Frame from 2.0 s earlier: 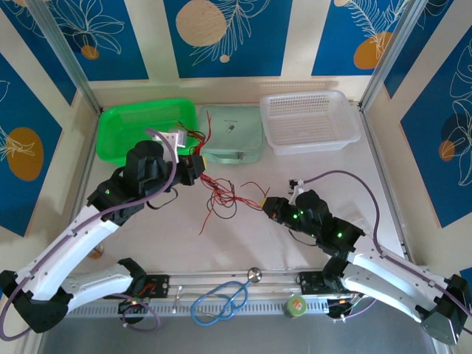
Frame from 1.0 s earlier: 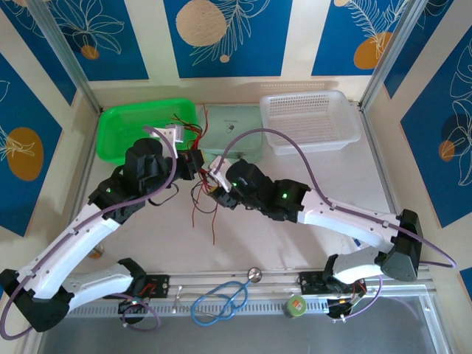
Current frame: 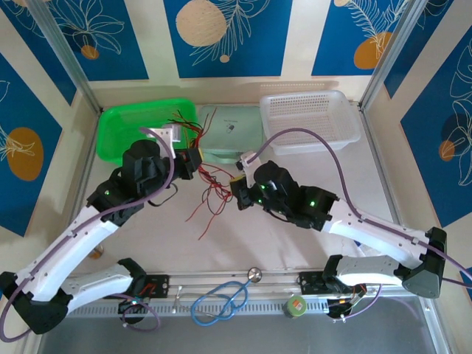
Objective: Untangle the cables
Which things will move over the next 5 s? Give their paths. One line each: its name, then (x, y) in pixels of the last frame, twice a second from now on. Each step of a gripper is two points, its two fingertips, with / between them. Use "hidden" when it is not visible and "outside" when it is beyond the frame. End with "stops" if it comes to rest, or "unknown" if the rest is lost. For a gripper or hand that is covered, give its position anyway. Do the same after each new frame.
tangled red and black cable bundle: (209, 176) (209, 188) (209, 201) (208, 211) (206, 216) (216, 215) (224, 214) (223, 214) (223, 214) (224, 212) (227, 205)
single red cable: (209, 180) (209, 192) (209, 203) (208, 214) (206, 219) (216, 218) (224, 216) (223, 217) (223, 217) (224, 214) (227, 206)
robot's left gripper: (198, 150)/(200, 150) (205, 157)/(207, 157) (207, 177)/(209, 177) (191, 196)/(193, 196) (166, 204)/(176, 201) (171, 210)/(190, 206) (181, 206)/(193, 204) (190, 200)/(190, 200) (193, 189)/(193, 189) (190, 188)/(191, 188) (184, 186)/(184, 186)
robot's right gripper: (233, 181)/(233, 181) (244, 184)/(245, 184) (248, 194)/(248, 194) (232, 203)/(232, 203) (232, 201)/(233, 201) (253, 203)/(254, 203) (273, 207)/(273, 208) (280, 203)/(295, 211) (234, 227)/(255, 227) (244, 228)/(254, 227) (270, 207)/(272, 207)

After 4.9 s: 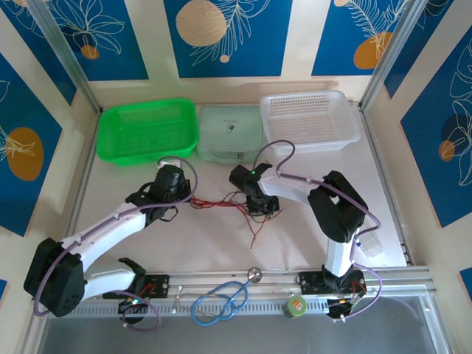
robot's left gripper: (183, 185)/(183, 185) (184, 188)/(184, 188) (182, 197)/(183, 197) (183, 198)/(183, 198) (181, 199)/(182, 199) (180, 206)/(193, 204) (192, 193)/(203, 195) (225, 208)/(232, 212) (224, 207)/(229, 210) (225, 194)/(233, 198) (224, 190)/(232, 195)
robot's right gripper: (267, 212)/(269, 212) (263, 196)/(283, 194) (223, 204)/(239, 209) (213, 209)/(229, 218) (256, 199)/(262, 201) (281, 198)/(282, 198) (259, 204)/(263, 205) (267, 205)/(271, 206) (268, 206)/(271, 207) (254, 217)/(267, 220) (259, 226)/(267, 227)

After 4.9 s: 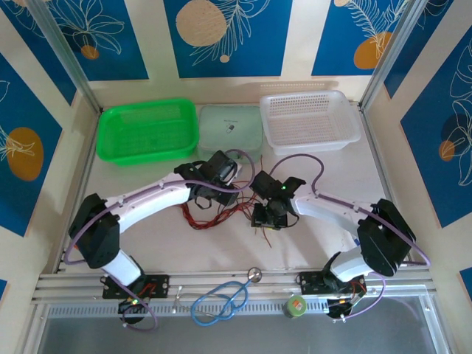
tangled red and black cable bundle: (227, 209) (227, 209) (231, 209) (243, 202) (243, 203) (239, 207) (235, 211) (232, 215) (231, 215) stops
single red cable: (225, 211) (225, 211) (230, 209) (242, 200) (242, 199) (240, 203) (238, 207) (236, 212) (235, 212) (236, 212) (253, 199)
robot's left gripper: (224, 191)/(232, 195) (222, 192)/(230, 196) (216, 199)/(229, 206) (241, 201)/(247, 207) (244, 206)/(253, 215) (241, 213)/(243, 214) (217, 210)/(225, 217) (230, 193)/(244, 205) (246, 190)/(258, 198) (240, 206)/(250, 211) (239, 209)/(239, 209)
robot's right gripper: (258, 225)/(268, 226) (262, 224)/(262, 224) (267, 195)/(268, 196) (276, 167)/(277, 168) (274, 164)/(275, 164) (285, 159)/(285, 159) (304, 167)/(305, 168) (300, 180)/(300, 181) (296, 183)/(296, 183) (297, 182)/(298, 182) (311, 160)/(312, 160)

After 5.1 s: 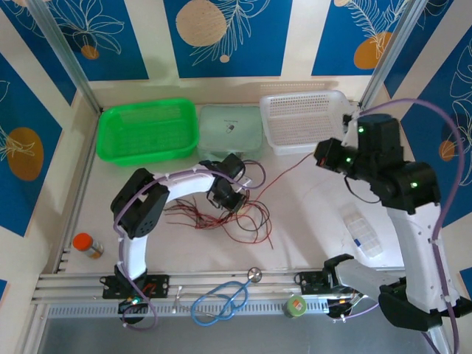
single red cable: (257, 196) (289, 142) (321, 87) (341, 56) (304, 105) (299, 118) (296, 119) (294, 128) stops
robot's left gripper: (237, 209)/(237, 209) (232, 208)/(232, 208) (230, 196)/(238, 201) (227, 190)/(239, 197) (219, 184)/(232, 191) (214, 184)/(227, 191) (210, 187)/(224, 193) (193, 192)/(205, 193) (169, 202)/(180, 199) (176, 196)/(183, 194) (181, 197)/(183, 196)
robot's right gripper: (319, 150)/(319, 150) (364, 89)/(365, 89) (379, 26)/(379, 26) outside (320, 78)/(321, 78) (316, 121)/(316, 121) (310, 123)/(322, 127) (313, 111)/(335, 118) (296, 133)/(317, 137) (292, 150)/(311, 153) (280, 166)/(299, 167)

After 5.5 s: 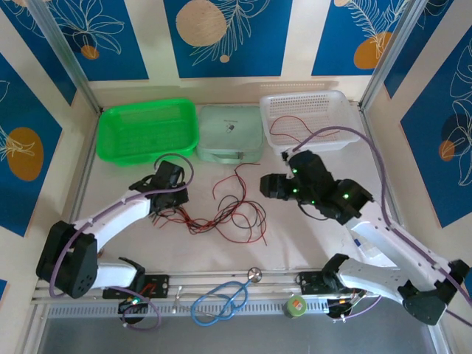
tangled red and black cable bundle: (223, 215) (221, 212) (219, 211) (216, 210) (214, 210) (224, 210) (234, 210) (243, 209) (218, 205) (225, 202) (224, 202)
robot's left gripper: (180, 196)/(180, 196) (182, 178)/(182, 178) (177, 167)/(177, 167) (177, 169)/(177, 169) (177, 169)/(177, 169) (171, 170)/(172, 170) (162, 160)/(162, 160) (167, 157)/(167, 156) (168, 151)/(168, 151) (171, 138)/(171, 138) (173, 137)/(174, 137)
robot's right gripper: (264, 182)/(282, 182) (216, 202)/(233, 211) (212, 214)/(223, 224) (207, 199)/(216, 206) (205, 205)/(215, 211) (209, 209)/(209, 209) (231, 213)/(231, 213) (252, 210)/(256, 212) (247, 230)/(259, 232) (214, 193)/(224, 195) (184, 187)/(194, 191)

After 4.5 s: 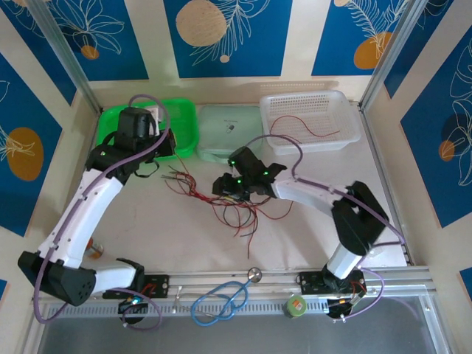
tangled red and black cable bundle: (225, 202) (224, 202) (224, 202) (224, 202) (224, 202) (225, 206) (226, 215) (222, 219) (217, 216) (214, 214) (213, 211)
robot's right gripper: (215, 192)/(224, 195) (184, 187)/(194, 191) (194, 214)/(200, 202) (201, 206)/(204, 193) (205, 199)/(210, 191) (213, 198)/(213, 198) (218, 215)/(220, 212) (226, 226)/(237, 221) (218, 219)/(231, 223) (215, 210)/(230, 226) (222, 210)/(234, 224)

